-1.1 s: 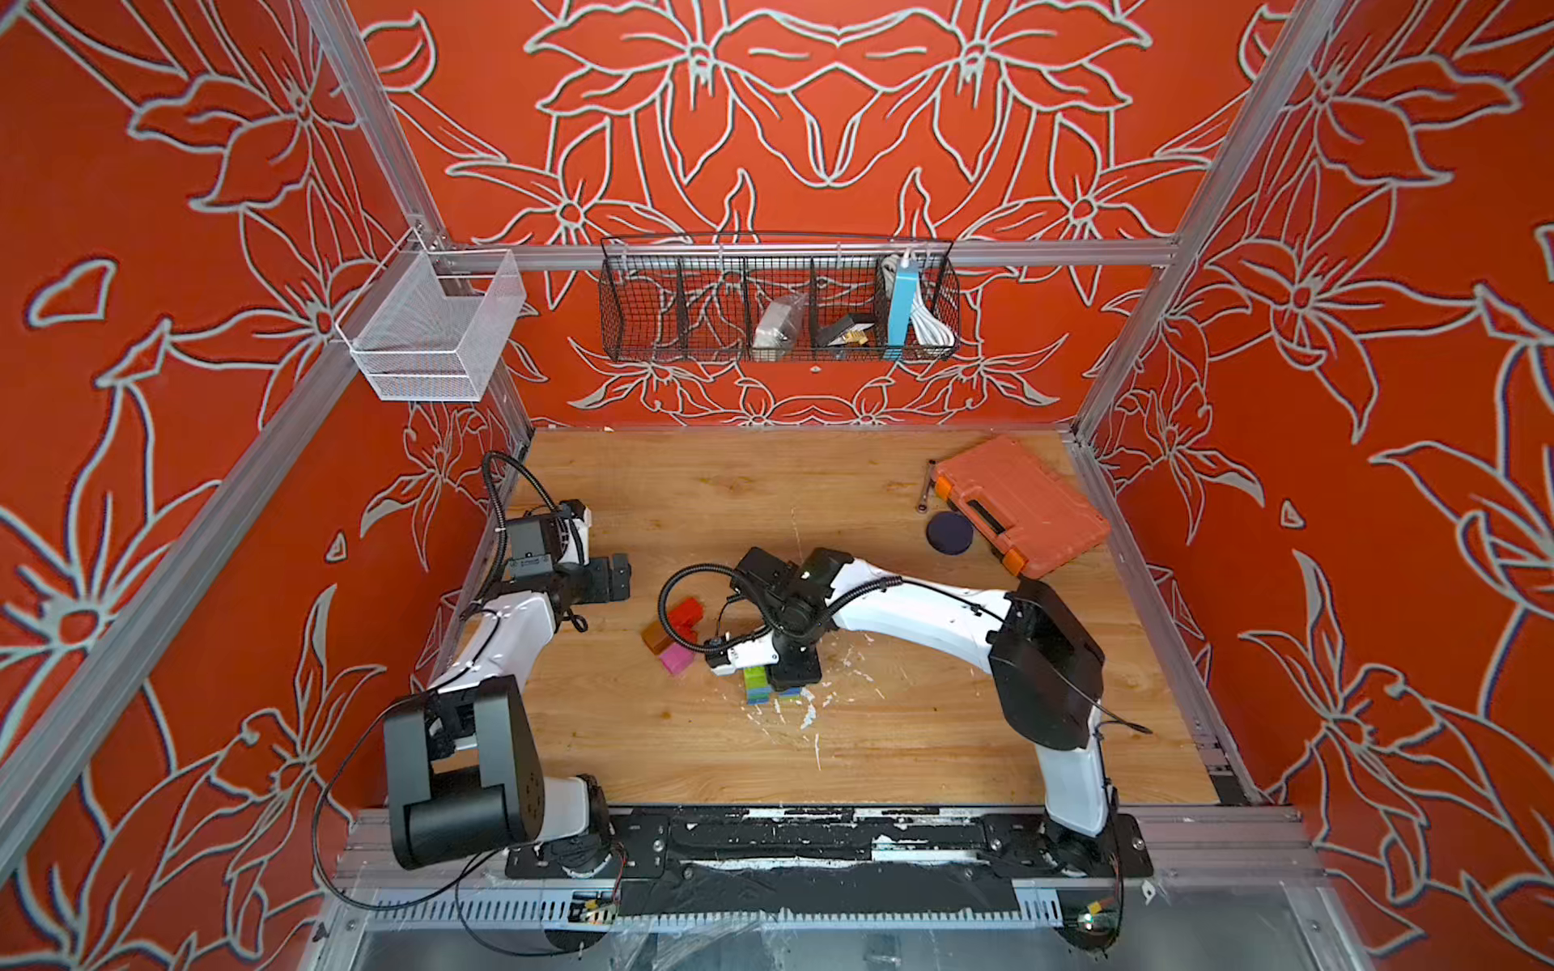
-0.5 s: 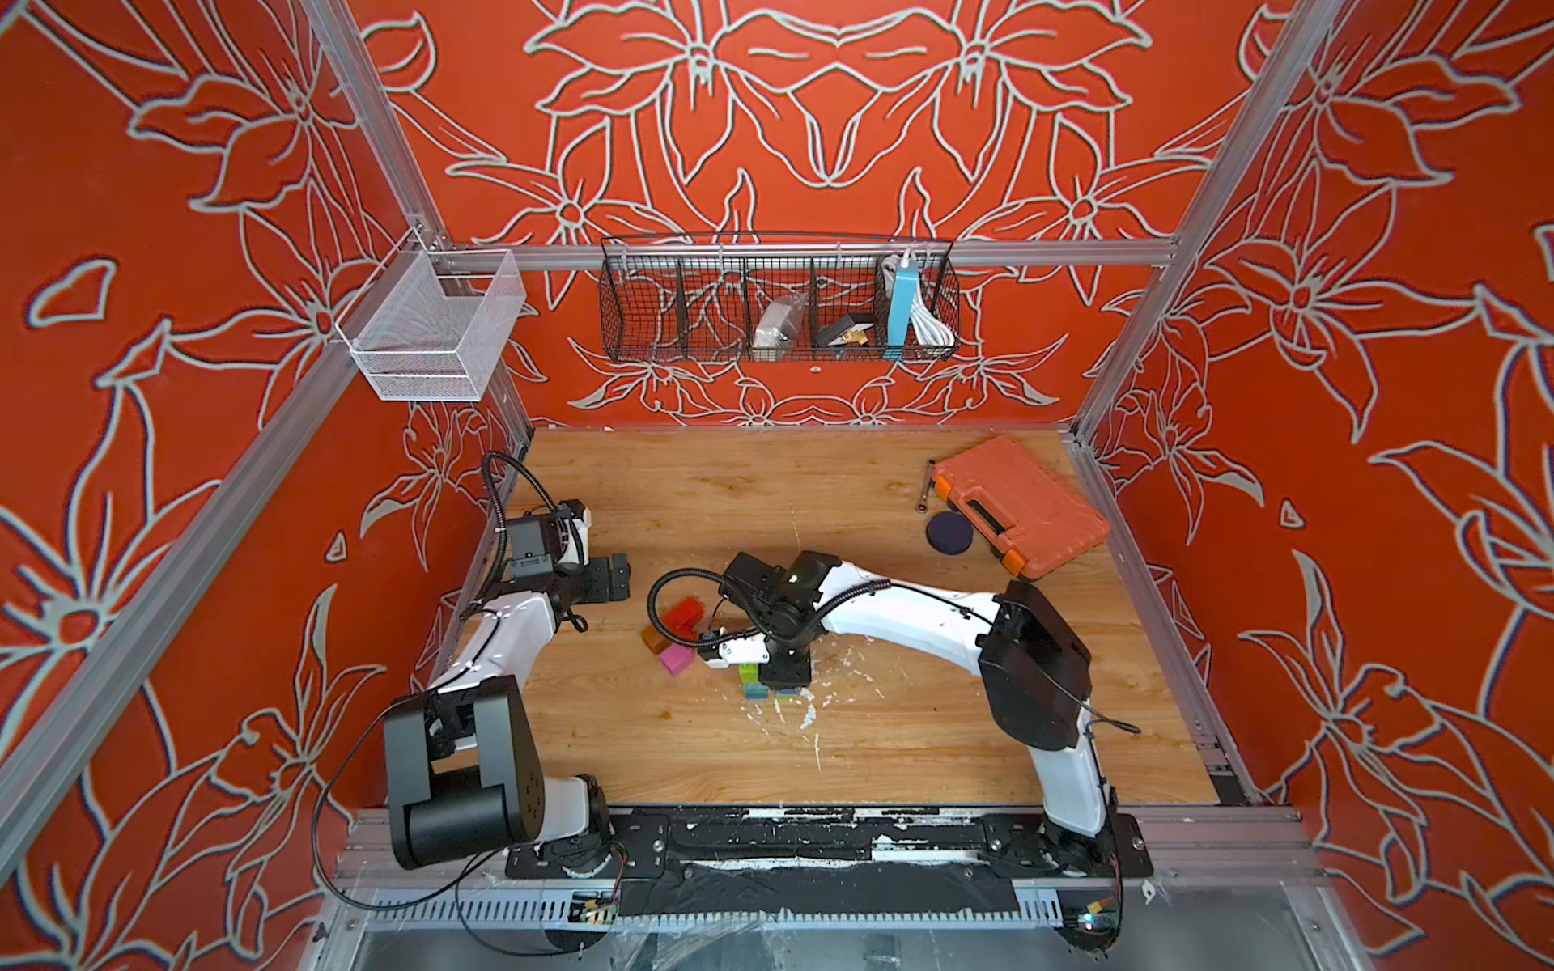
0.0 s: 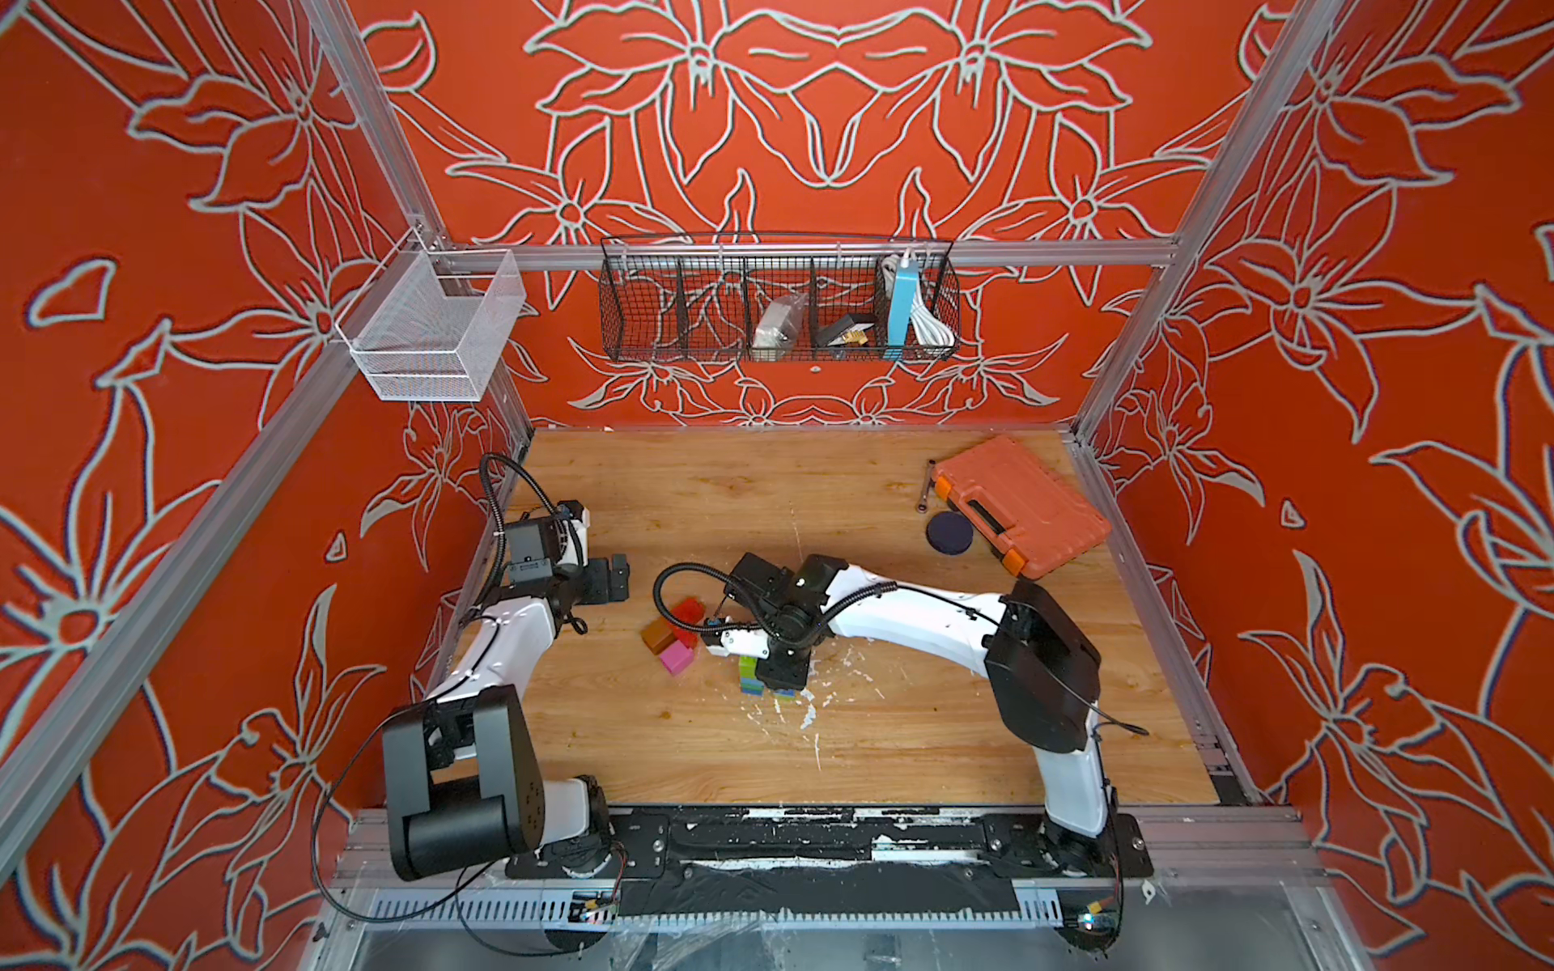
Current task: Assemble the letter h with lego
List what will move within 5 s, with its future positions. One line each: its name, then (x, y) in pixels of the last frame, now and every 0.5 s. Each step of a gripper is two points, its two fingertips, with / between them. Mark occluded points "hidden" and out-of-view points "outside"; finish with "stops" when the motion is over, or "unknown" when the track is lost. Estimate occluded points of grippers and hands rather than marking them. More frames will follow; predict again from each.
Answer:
green and blue lego assembly: (767, 670) (767, 670) (767, 670) (789, 636) (783, 661) (784, 670) stops
left gripper: (626, 592)/(629, 568) (626, 592)/(629, 568) (626, 592)/(629, 568) (626, 592)/(629, 568) (631, 594)/(632, 570) (634, 597)/(636, 573) (634, 595)/(639, 570) (641, 592)/(648, 566) (655, 609)/(660, 580) (665, 621)/(668, 590) (665, 619)/(668, 585)
right gripper: (770, 689)/(779, 675) (770, 689)/(779, 675) (770, 687)/(779, 672) (796, 651)/(811, 646) (791, 666)/(805, 661) (794, 672)/(806, 668) (801, 670)/(811, 658) (884, 621)/(847, 587) (946, 619)/(928, 582) (995, 621)/(993, 590) (993, 617)/(991, 585)

